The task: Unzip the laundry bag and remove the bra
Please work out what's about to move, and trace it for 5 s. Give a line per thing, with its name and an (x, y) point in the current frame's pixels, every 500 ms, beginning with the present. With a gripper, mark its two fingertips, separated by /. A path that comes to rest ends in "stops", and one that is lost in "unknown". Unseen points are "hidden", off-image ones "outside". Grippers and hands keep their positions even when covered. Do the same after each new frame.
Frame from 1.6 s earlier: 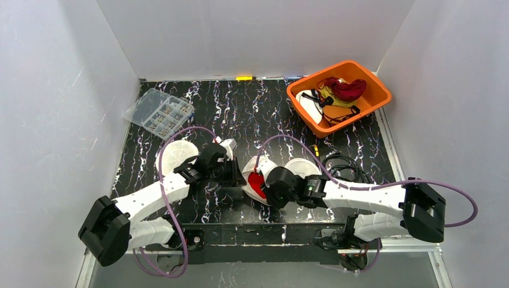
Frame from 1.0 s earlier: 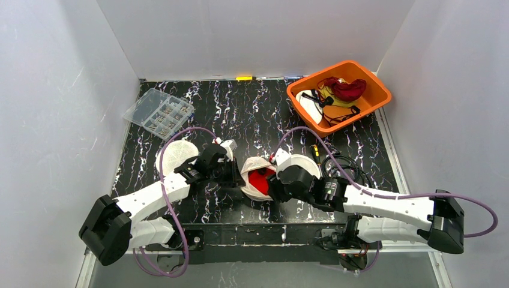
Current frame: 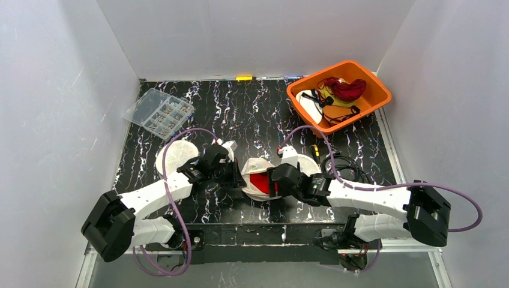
red bra with black straps: (262, 182) (262, 182) (262, 182) (262, 182) (262, 182) (262, 182) (262, 182) (260, 181) (261, 179) (261, 176) (262, 168)
robot's left gripper: (245, 185)/(246, 185) (247, 185)/(248, 185) (248, 185)/(249, 185) (249, 187)/(250, 187) (249, 190)/(250, 190) (249, 190)/(250, 190) (249, 189)/(250, 189) (247, 190)/(248, 189) (243, 182)/(244, 182) (244, 171)/(245, 171) (241, 173)/(242, 173)
robot's right gripper: (269, 186)/(285, 183) (257, 184)/(272, 179) (270, 188)/(287, 185) (268, 190)/(283, 188) (263, 184)/(274, 182) (255, 185)/(267, 182) (263, 187)/(275, 185) (266, 183)/(266, 183) (268, 180)/(268, 180) (268, 183)/(268, 183) (275, 162)/(275, 162)

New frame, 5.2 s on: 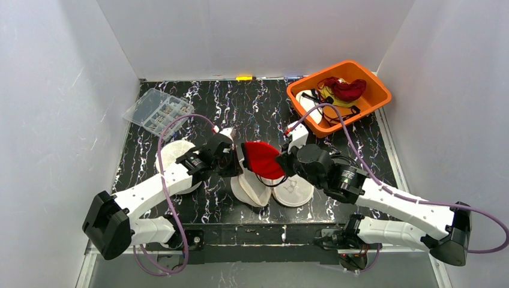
red bra with black straps: (263, 162) (277, 103) (302, 92) (323, 84) (323, 88) (326, 98) (328, 105) stops
robot's left gripper: (241, 171)/(242, 171) (243, 164)/(244, 164) (230, 168)/(246, 167) (224, 171)/(241, 170) (224, 174)/(241, 173) (224, 176)/(241, 174) (224, 176)/(241, 175) (222, 177)/(239, 175) (217, 179)/(238, 178) (213, 175)/(235, 174) (220, 160)/(241, 163)
robot's right gripper: (276, 157)/(276, 157) (295, 105)/(295, 105) (344, 89)/(344, 89) (331, 90)/(331, 90) (335, 96)/(335, 96) (337, 107)/(340, 110) (329, 93)/(340, 100) (325, 101)/(329, 103) (325, 108)/(335, 113) (318, 98)/(330, 104) (292, 128)/(304, 129)

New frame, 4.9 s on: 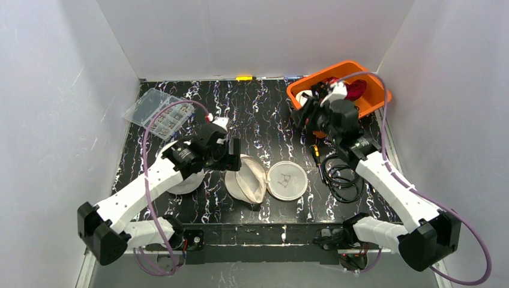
white mesh laundry bag with bra logo: (266, 180) (266, 180) (264, 179) (262, 179) (262, 180) (267, 168) (276, 147) (287, 143) (292, 148) stops
robot's left gripper: (219, 162)/(240, 164) (226, 160)/(239, 165) (233, 164)/(234, 164) (235, 167)/(236, 167) (236, 167)/(237, 168) (236, 166)/(237, 166) (246, 148)/(247, 148) (252, 144)/(258, 144) (245, 159)/(262, 158) (258, 160)/(271, 155) (261, 162)/(269, 159)
robot's right gripper: (292, 113)/(305, 114) (300, 160)/(312, 163) (303, 176)/(316, 180) (298, 180)/(310, 183) (299, 176)/(301, 177) (306, 155)/(306, 155) (313, 120)/(313, 120) (318, 118)/(318, 118) (315, 127)/(315, 127) stops

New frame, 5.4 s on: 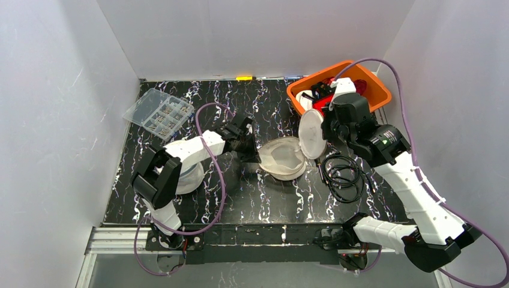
white mesh laundry bag with bra logo: (292, 148) (292, 141) (281, 158) (275, 164) (265, 166) (263, 167) (262, 169) (260, 171) (259, 172) (258, 172) (255, 172)
robot's left gripper: (260, 161)/(261, 161) (260, 151)/(261, 151) (260, 158)/(261, 158) (259, 163)/(260, 163) (255, 166)/(258, 166) (244, 167)/(251, 166) (231, 169)/(243, 168) (224, 168)/(241, 166) (232, 173)/(246, 168) (240, 175)/(244, 173) (242, 168)/(243, 168)
robot's right gripper: (323, 125)/(323, 125) (333, 118)/(333, 118) (304, 130)/(304, 130) (286, 145)/(286, 145) (272, 149)/(272, 149) (259, 156)/(264, 154) (251, 161)/(261, 157) (269, 163)/(281, 159) (269, 164)/(280, 162) (268, 165)/(279, 163) (273, 164)/(284, 162)

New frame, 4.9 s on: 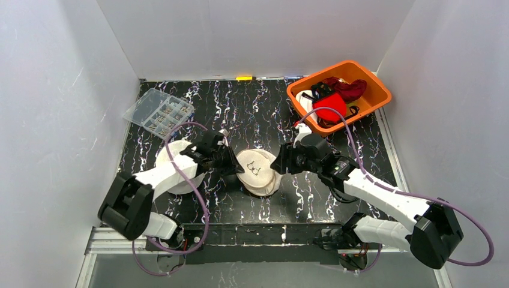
white mesh laundry bag with bra logo: (258, 172) (251, 174) (260, 176) (258, 178) (259, 178) (263, 178) stops
robot's left gripper: (243, 171)/(244, 171) (243, 171)/(244, 171) (243, 175)/(250, 172) (226, 175)/(237, 172) (236, 174)/(239, 173) (243, 177)/(245, 177) (245, 182)/(248, 181) (238, 170)/(249, 170) (259, 171)/(260, 171) (256, 177)/(257, 176) (248, 170)/(258, 169)
robot's right gripper: (271, 165)/(282, 163) (276, 170)/(287, 168) (276, 179)/(287, 178) (275, 179)/(286, 179) (275, 184)/(286, 186) (280, 185)/(283, 186) (282, 186)/(295, 187) (276, 169)/(285, 168) (270, 179)/(274, 179) (274, 184)/(279, 184) (279, 181)/(294, 181)

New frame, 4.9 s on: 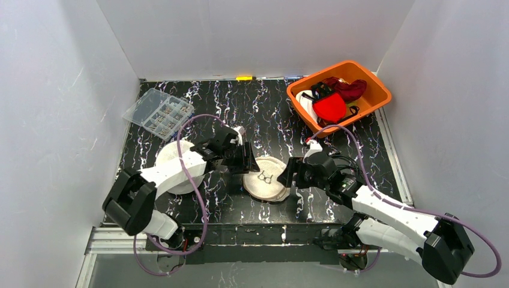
white mesh laundry bag with bra logo: (267, 179) (267, 179) (265, 179) (262, 178) (257, 150) (256, 114) (254, 101) stops
robot's left gripper: (249, 172)/(259, 170) (239, 172)/(250, 170) (234, 173)/(245, 171) (230, 174)/(242, 172) (223, 173)/(235, 172) (213, 172)/(226, 170) (212, 171)/(225, 170) (210, 170)/(223, 168) (182, 171)/(206, 160) (175, 185)/(191, 165) (180, 183)/(188, 164)
robot's right gripper: (278, 178)/(292, 178) (279, 185)/(294, 187) (281, 184)/(286, 185) (283, 182)/(283, 182) (276, 150)/(276, 150) (271, 118)/(271, 118) (264, 106)/(272, 110) (253, 86)/(268, 91) (255, 144)/(269, 139) (262, 176)/(273, 173) (264, 174)/(275, 170)

